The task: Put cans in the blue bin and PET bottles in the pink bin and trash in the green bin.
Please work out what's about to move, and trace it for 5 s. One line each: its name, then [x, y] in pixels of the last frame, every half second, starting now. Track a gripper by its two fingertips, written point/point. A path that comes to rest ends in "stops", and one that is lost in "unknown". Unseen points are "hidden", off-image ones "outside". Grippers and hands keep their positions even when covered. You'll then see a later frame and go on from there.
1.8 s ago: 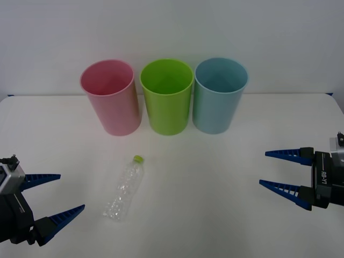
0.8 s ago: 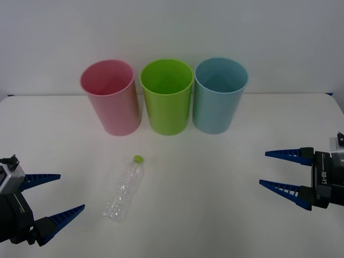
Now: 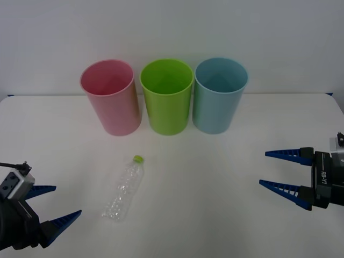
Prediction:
clear plastic bottle with green cap: [125, 189] [125, 189] [125, 189] [125, 189] [125, 189] [125, 189] [125, 189] [125, 189] [125, 189] [128, 189] [132, 184]
robot's left gripper: [78, 213]/[56, 190] [83, 215]/[58, 196] [94, 208]/[69, 188] [100, 209]/[77, 189] [115, 200]/[91, 182] [122, 206]/[97, 190] [131, 203]/[105, 186] [137, 200]/[110, 184] [142, 199]/[117, 183] [137, 194]/[127, 187] [136, 187]/[133, 185]

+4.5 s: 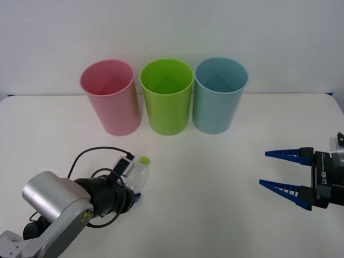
clear plastic bottle with green cap: [128, 189] [132, 183] [134, 164] [119, 141] [103, 100] [89, 65] [87, 38] [88, 29] [90, 27] [109, 65] [118, 96]
robot's left gripper: [137, 193]/[128, 187] [136, 186]/[133, 184] [139, 171]/[137, 169] [130, 151]/[128, 150] [118, 110]/[116, 110] [104, 70]/[103, 70] [100, 43]/[98, 43] [99, 39]/[98, 39] [103, 37]/[94, 35] [113, 31]/[83, 25] [114, 30]/[84, 24]

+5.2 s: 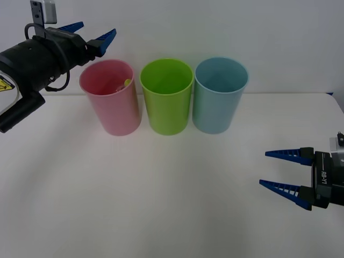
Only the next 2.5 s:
robot's left gripper: [113, 32]/[83, 25] [104, 59]/[76, 48] [87, 105]/[61, 90] [79, 147]/[54, 129] [72, 181]/[49, 159] [71, 200]/[46, 177]

